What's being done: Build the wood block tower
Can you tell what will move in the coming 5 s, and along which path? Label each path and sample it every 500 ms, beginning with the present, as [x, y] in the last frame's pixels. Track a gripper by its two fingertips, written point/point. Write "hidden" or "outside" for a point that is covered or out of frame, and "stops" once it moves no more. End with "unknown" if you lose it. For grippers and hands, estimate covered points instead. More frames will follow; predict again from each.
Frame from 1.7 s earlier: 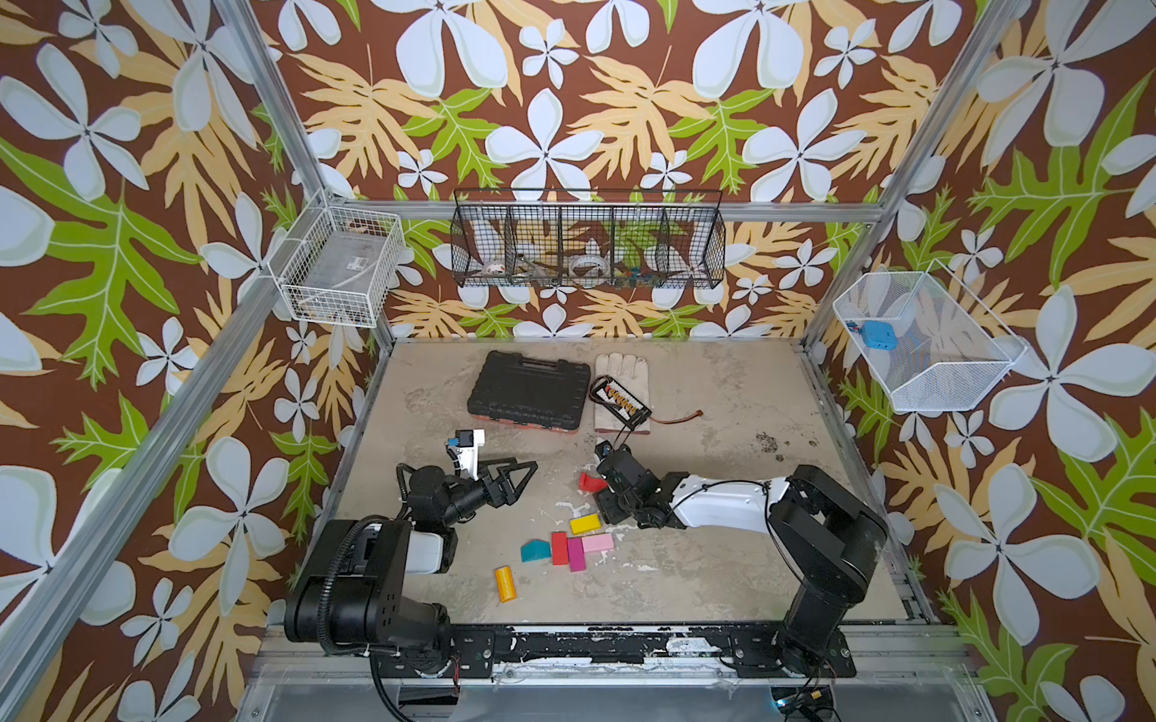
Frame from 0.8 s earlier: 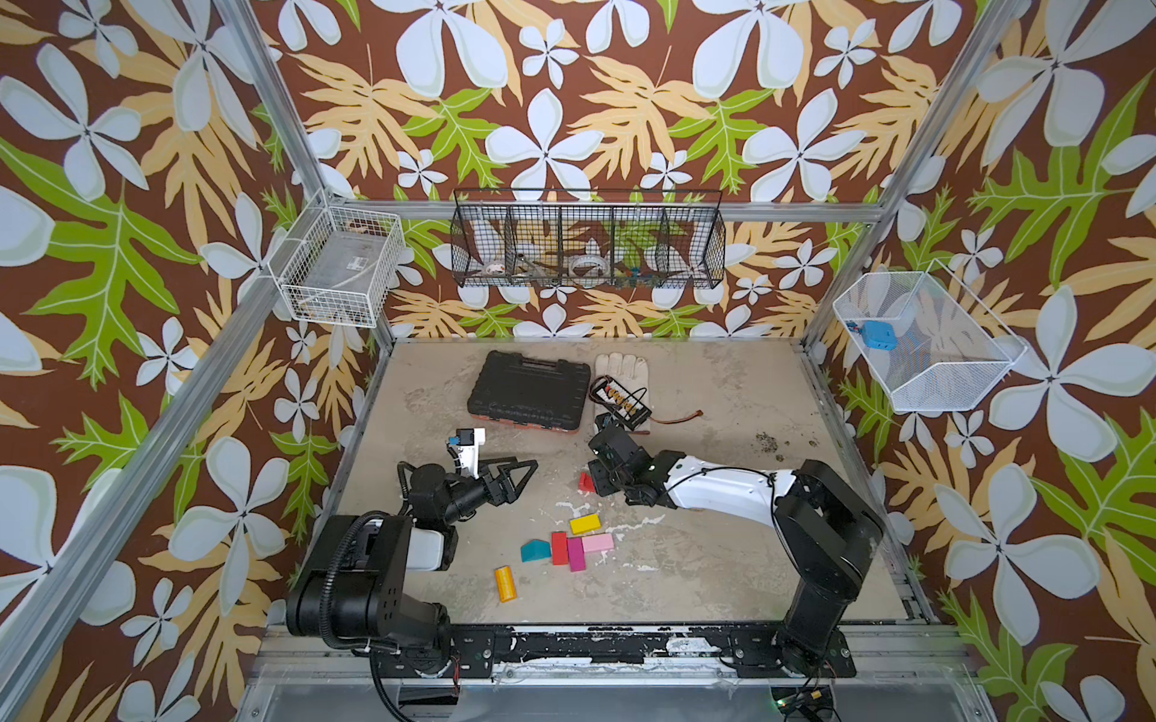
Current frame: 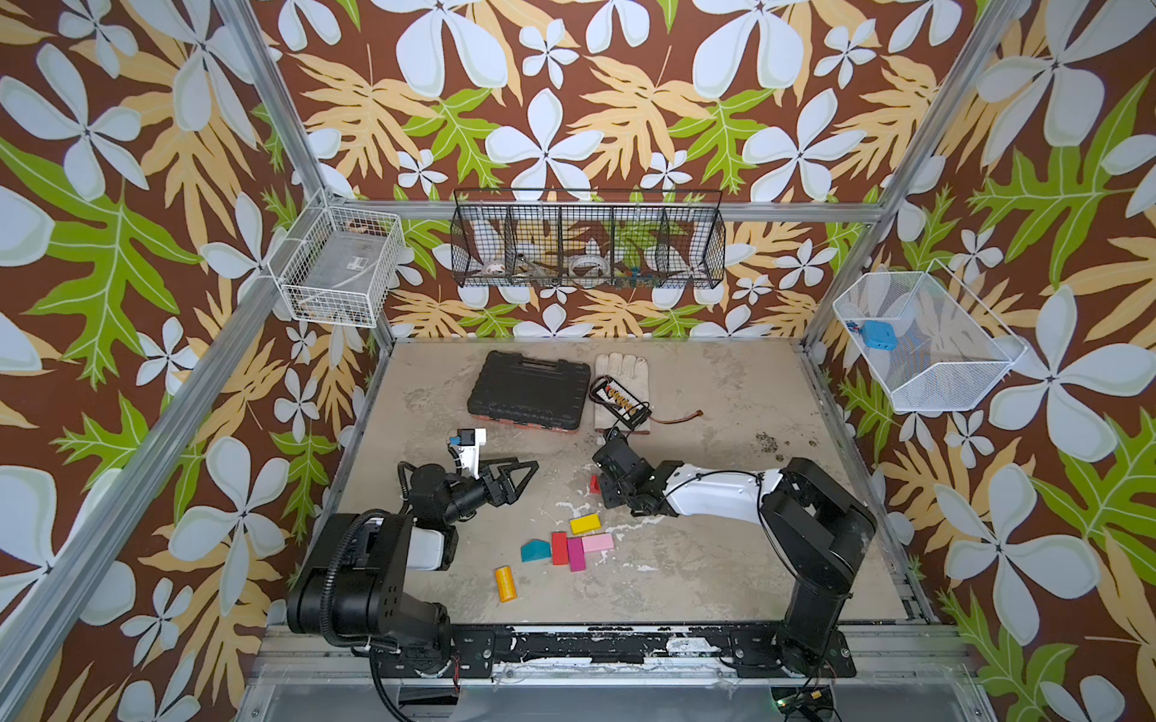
red arch block: [603, 484] [609, 486] [615, 488] [636, 495] [674, 503] [682, 501] [691, 500] stops
robot's right gripper: [607, 482]/[621, 478] [612, 478]/[616, 477] [621, 472]/[623, 472] [653, 493]/[655, 493] [689, 493]/[691, 493] [692, 493]/[694, 494] [705, 494]/[707, 494] [705, 492]/[707, 492] stops

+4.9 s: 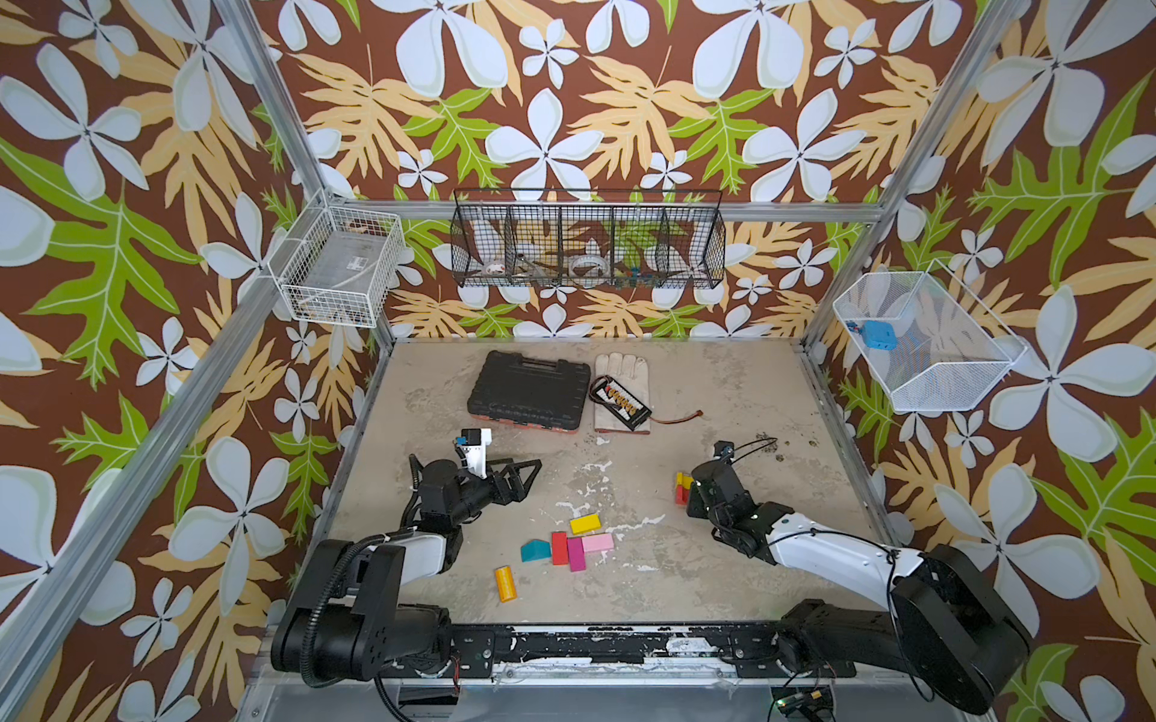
robot's left gripper: [513, 460]/[540, 463] [513, 460]/[540, 463] [513, 460]/[540, 463] [509, 457]/[537, 459] [488, 455]/[521, 451] [486, 494]/[519, 484] stops
robot's right gripper: [698, 487]/[708, 488] [696, 485]/[709, 486] [654, 491]/[688, 489] [595, 526]/[639, 513] [578, 532]/[620, 516] [584, 537]/[623, 519] [566, 546]/[598, 528] [573, 541]/[604, 526] [577, 535]/[610, 520] [565, 529]/[598, 511] [571, 526]/[601, 511]

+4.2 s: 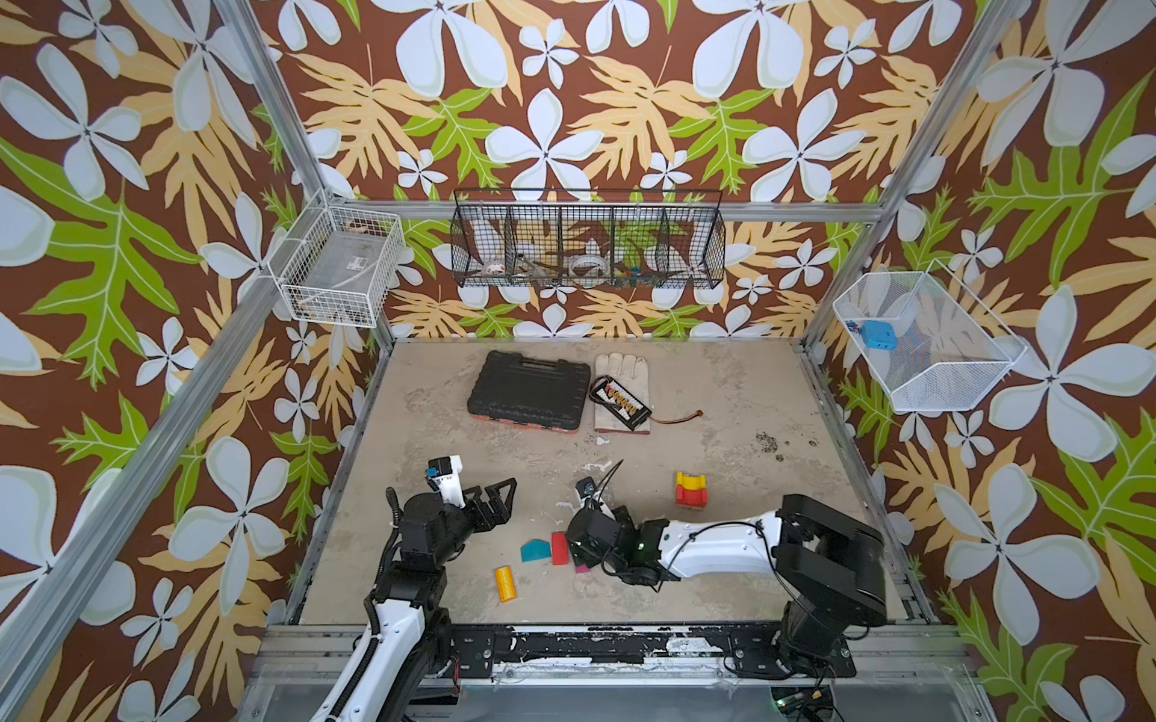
robot's right gripper: [571, 533]/[606, 516] [567, 525]/[598, 509] [575, 524]/[597, 513] [584, 520]/[607, 510] [630, 488]/[656, 484] [694, 460]/[721, 462] [701, 458]/[727, 461] [692, 462]/[717, 465] [684, 470]/[709, 472] stops

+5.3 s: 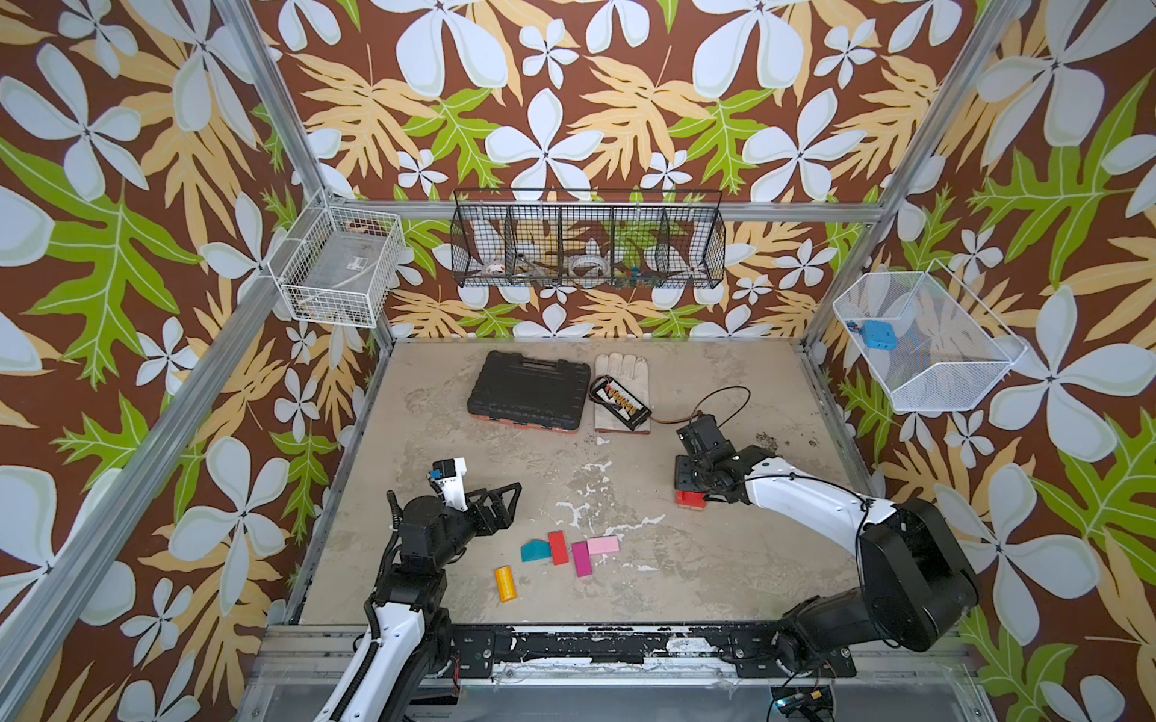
robot's right gripper: [679, 473]/[706, 476] [678, 473]/[707, 476] [678, 473]/[707, 476] [677, 474]/[705, 477] [677, 471]/[708, 475] [664, 466]/[706, 468] [569, 543]/[603, 529] [580, 544]/[613, 532] [585, 547]/[616, 537] stops

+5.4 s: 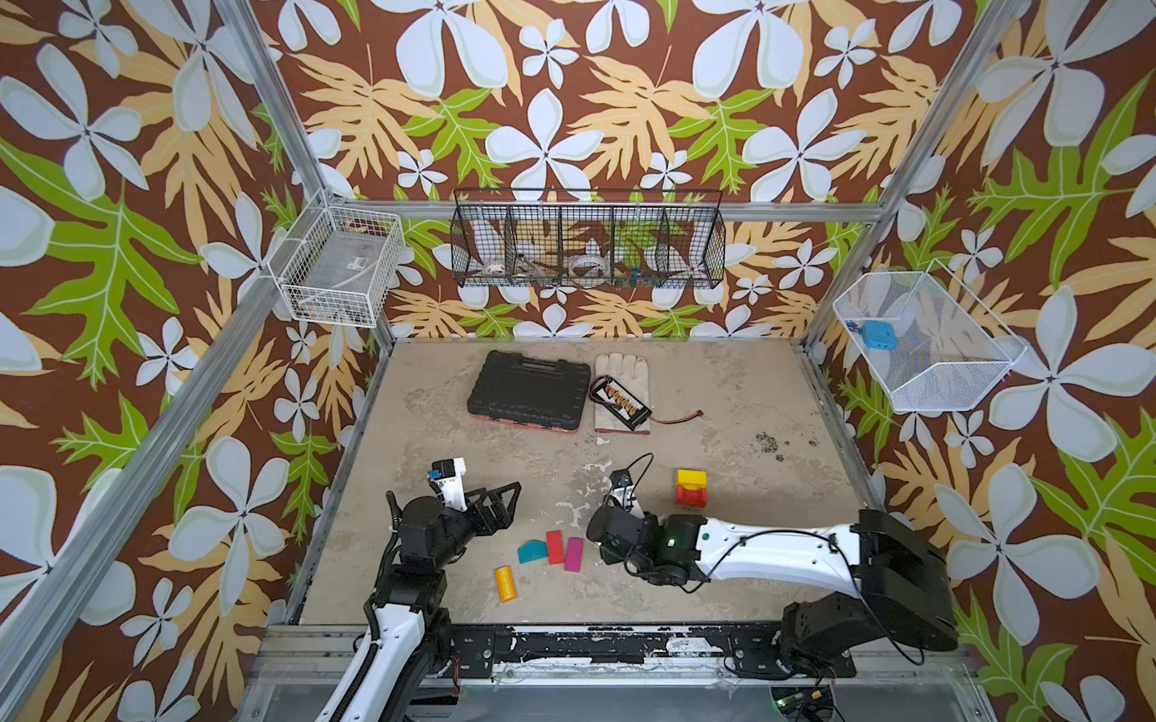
robot's right gripper: [601, 528]/[627, 522] [663, 487]/[690, 487] [685, 491]/[711, 494] [684, 484]/[710, 487] [682, 485]/[708, 488] [679, 484]/[705, 488] [677, 484]/[708, 488] [677, 484]/[708, 488] [678, 478]/[714, 483] [628, 502]/[666, 499] [570, 533]/[606, 524]

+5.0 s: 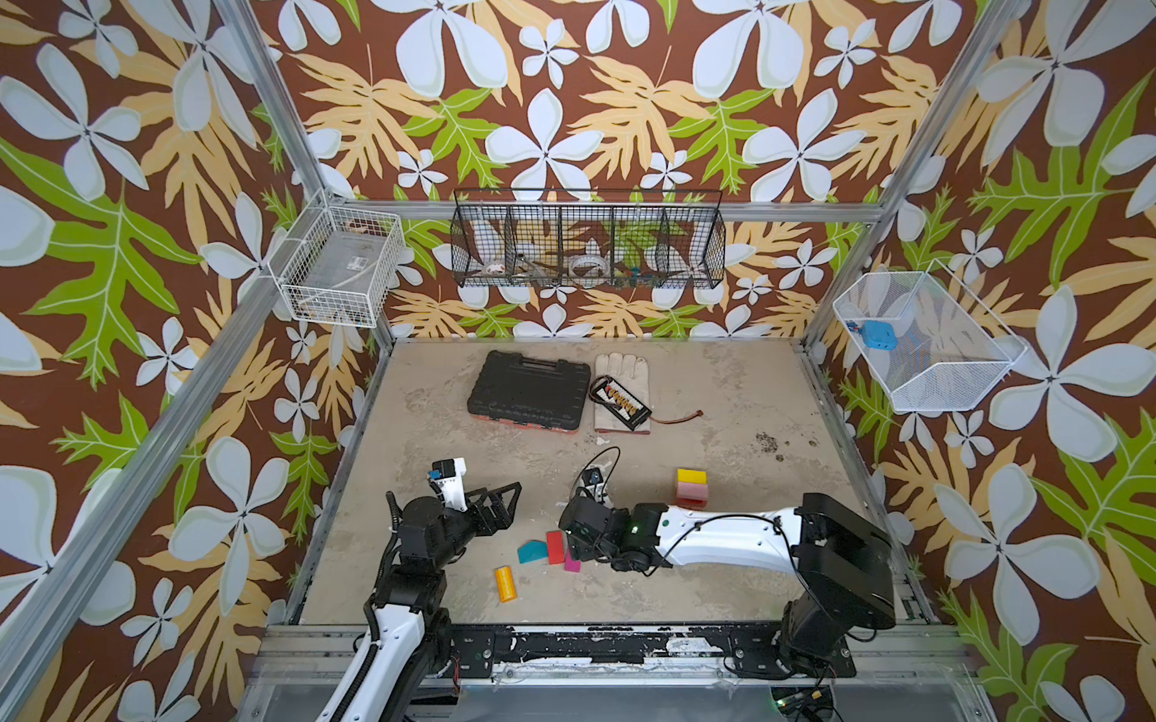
robot's right gripper: [572, 533]/[608, 524] [569, 541]/[601, 532] [569, 557]/[602, 546] [580, 561]/[602, 554] [590, 560]/[600, 556] [610, 530]/[621, 527] [669, 458]/[681, 457] [696, 447]/[707, 447] [696, 456]/[707, 456] [691, 459]/[703, 459] [694, 473]/[705, 473]

